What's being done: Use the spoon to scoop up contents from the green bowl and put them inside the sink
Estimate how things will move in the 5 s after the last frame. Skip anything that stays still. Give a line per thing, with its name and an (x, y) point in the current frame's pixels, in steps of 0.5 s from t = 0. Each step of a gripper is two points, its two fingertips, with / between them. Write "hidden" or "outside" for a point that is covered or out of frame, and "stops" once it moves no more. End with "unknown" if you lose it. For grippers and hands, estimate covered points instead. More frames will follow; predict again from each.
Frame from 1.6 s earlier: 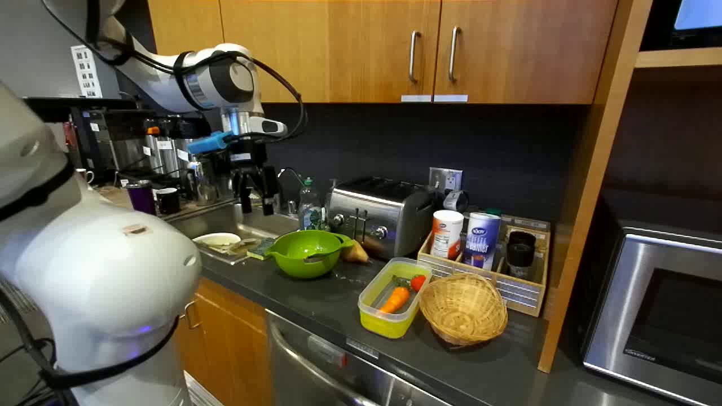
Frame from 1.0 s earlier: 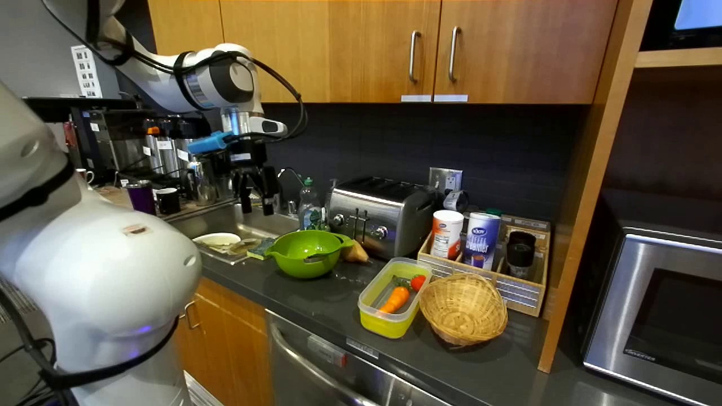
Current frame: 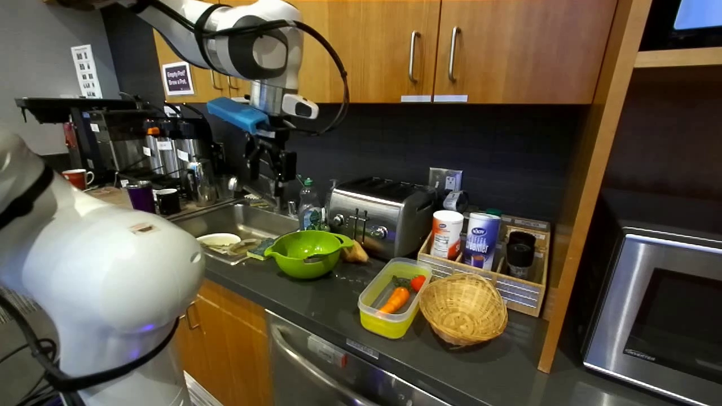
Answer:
gripper: (279, 196)/(255, 181) (292, 213)/(273, 186) (313, 229)/(295, 197) (327, 242)/(313, 209) (340, 249)/(328, 216) (347, 256)/(335, 226) (347, 253)/(334, 224) (340, 257)/(327, 230) (329, 254)/(314, 226) stops

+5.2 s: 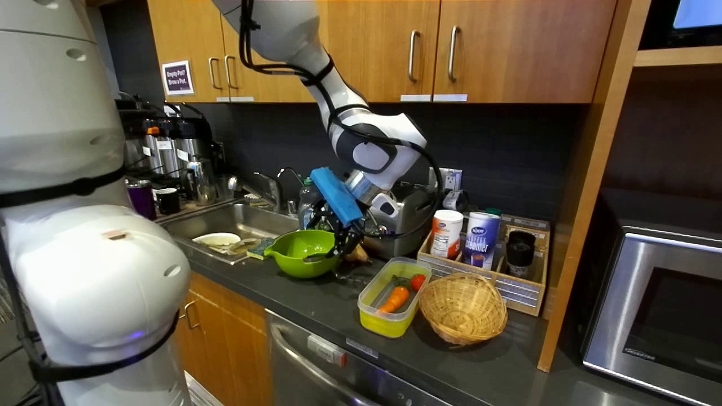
gripper: (328, 257)/(311, 229) (342, 265)/(316, 242) (351, 264)/(322, 243) (354, 259)/(328, 237) (349, 261)/(327, 236) (343, 259)/(324, 233) (336, 266)/(319, 238) (332, 268)/(317, 241) (324, 261)/(319, 251) (322, 257)/(321, 256) (323, 256)/(322, 254)

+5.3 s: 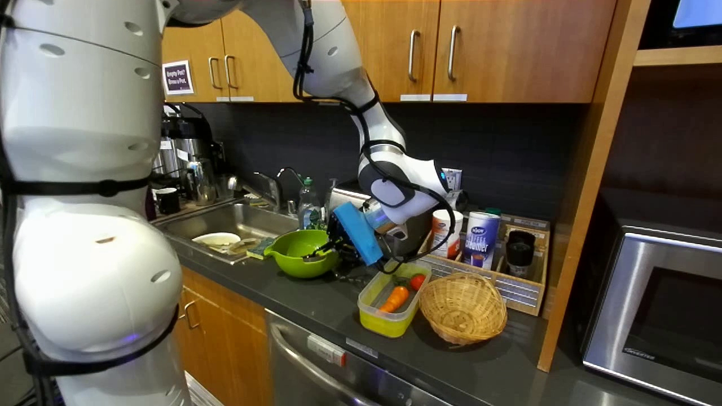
gripper: (325, 251)/(324, 249) (325, 244)/(324, 243) (330, 240)/(329, 239) (333, 237)/(332, 236) (336, 236)/(335, 236) (335, 234)/(334, 234) (329, 238)/(328, 237) (325, 240)/(324, 239) (320, 243)/(319, 242) (314, 243)/(313, 242) (308, 243)/(307, 242)

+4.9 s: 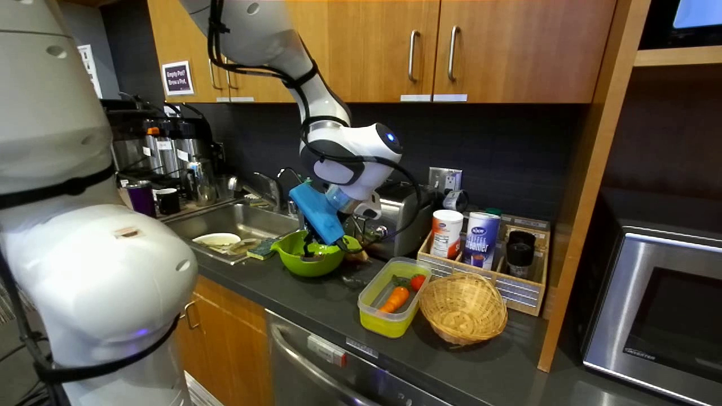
gripper: (309, 243)/(308, 242) (307, 243)/(306, 242) (307, 242)/(306, 241) (311, 242)/(311, 240) (313, 238)/(313, 237) (317, 236)/(317, 234) (318, 231)/(318, 229) (318, 224)/(317, 222) (327, 219)/(326, 218) (330, 226)/(329, 224) (326, 228)/(326, 227)

